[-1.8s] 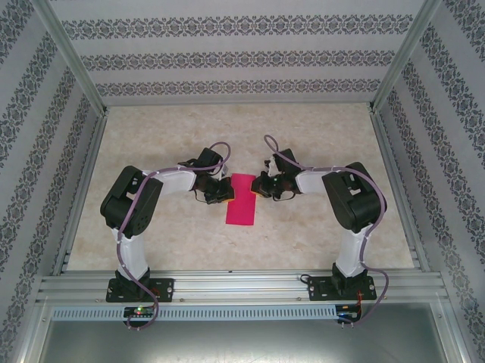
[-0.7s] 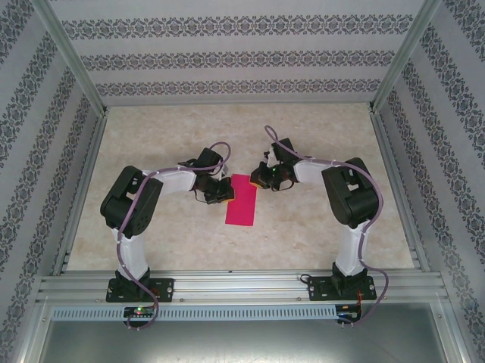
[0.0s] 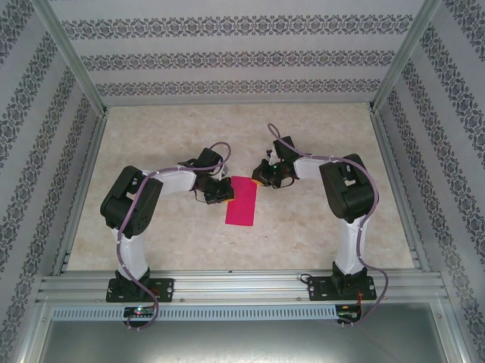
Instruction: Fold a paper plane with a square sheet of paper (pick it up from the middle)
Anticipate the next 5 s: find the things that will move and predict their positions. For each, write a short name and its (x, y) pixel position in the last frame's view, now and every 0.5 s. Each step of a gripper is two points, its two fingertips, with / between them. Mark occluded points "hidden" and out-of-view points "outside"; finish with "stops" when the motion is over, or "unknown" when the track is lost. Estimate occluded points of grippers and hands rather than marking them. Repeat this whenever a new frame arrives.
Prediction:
robot's right gripper: (252, 180)/(253, 180) (251, 174)/(252, 175) (253, 178)/(254, 179) (254, 174)/(255, 175) (255, 178)/(256, 179) (249, 188)/(250, 189) (250, 195)/(251, 196) (248, 212)/(249, 213) (243, 215)/(245, 216) (247, 220)/(249, 221) (251, 173)/(252, 174)

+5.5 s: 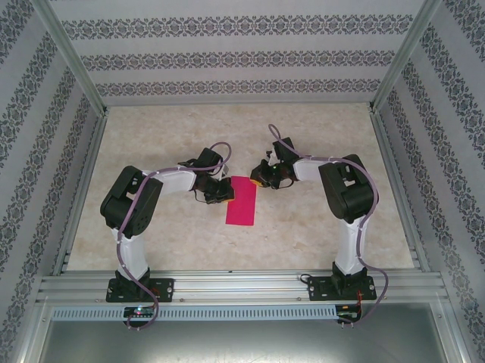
robot's left gripper: (233, 199)/(233, 199) (231, 194)/(235, 193) (213, 197)/(220, 193) (217, 197)/(225, 191) (219, 195)/(228, 189) (221, 196)/(229, 190) (223, 197)/(231, 191) (225, 199)/(234, 193) (228, 200)/(237, 194) stops
robot's right gripper: (250, 179)/(252, 181) (252, 174)/(258, 177) (248, 200)/(260, 202) (249, 203)/(262, 206) (244, 202)/(255, 205) stops

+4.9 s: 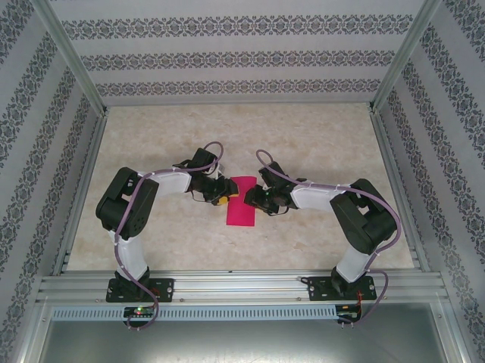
robot's left gripper: (230, 200)/(238, 195) (233, 197)/(241, 192) (236, 191)/(243, 183) (236, 193)/(242, 186) (234, 199)/(239, 193) (235, 199)/(239, 195) (235, 199)/(239, 195) (235, 199)/(239, 195) (234, 201)/(239, 196) (225, 199)/(231, 194) (224, 204)/(230, 201)
robot's right gripper: (247, 202)/(256, 207) (247, 202)/(256, 207) (247, 202)/(256, 207) (246, 201)/(256, 206) (242, 202)/(255, 204) (223, 219)/(240, 212) (227, 221)/(241, 212) (231, 220)/(242, 212) (237, 215)/(240, 213) (243, 214)/(243, 214) (245, 211)/(246, 211)

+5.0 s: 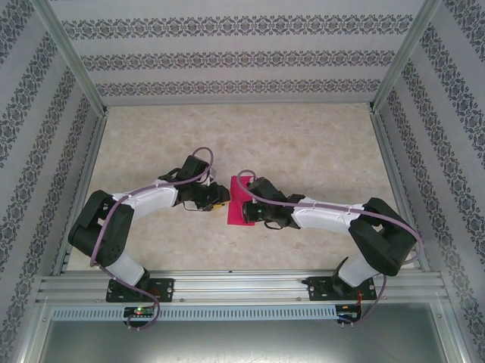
robot's left gripper: (224, 204)/(230, 201) (229, 209)/(230, 208) (233, 213)/(233, 213) stops
robot's right gripper: (245, 211)/(246, 211) (241, 208)/(241, 208) (242, 207)/(243, 207) (254, 208)/(255, 208) (252, 205)/(253, 205) stops

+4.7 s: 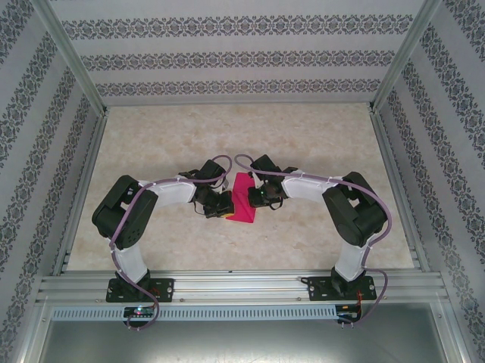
robot's left gripper: (233, 214)/(233, 214) (232, 214)/(234, 214) (232, 201)/(232, 201) (242, 196)/(242, 196) (242, 200)/(242, 200) stops
robot's right gripper: (253, 202)/(255, 202) (252, 202)/(255, 202) (253, 202)/(255, 202) (253, 202)/(255, 202) (253, 202)/(255, 202) (250, 197)/(259, 197) (244, 206)/(245, 206) (243, 212)/(244, 212) (245, 214)/(247, 214) (246, 215)/(248, 216) (242, 215)/(244, 215)

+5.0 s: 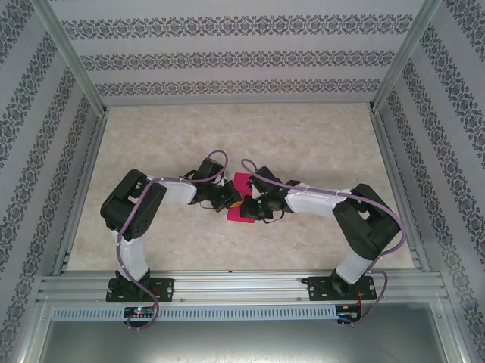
robot's right gripper: (242, 215)/(244, 215) (247, 218)/(249, 219) (248, 218)/(250, 219) (252, 222)/(254, 222) (249, 212)/(250, 213) (249, 219)/(251, 220) (257, 225)/(258, 225) (249, 216)/(249, 216) stops

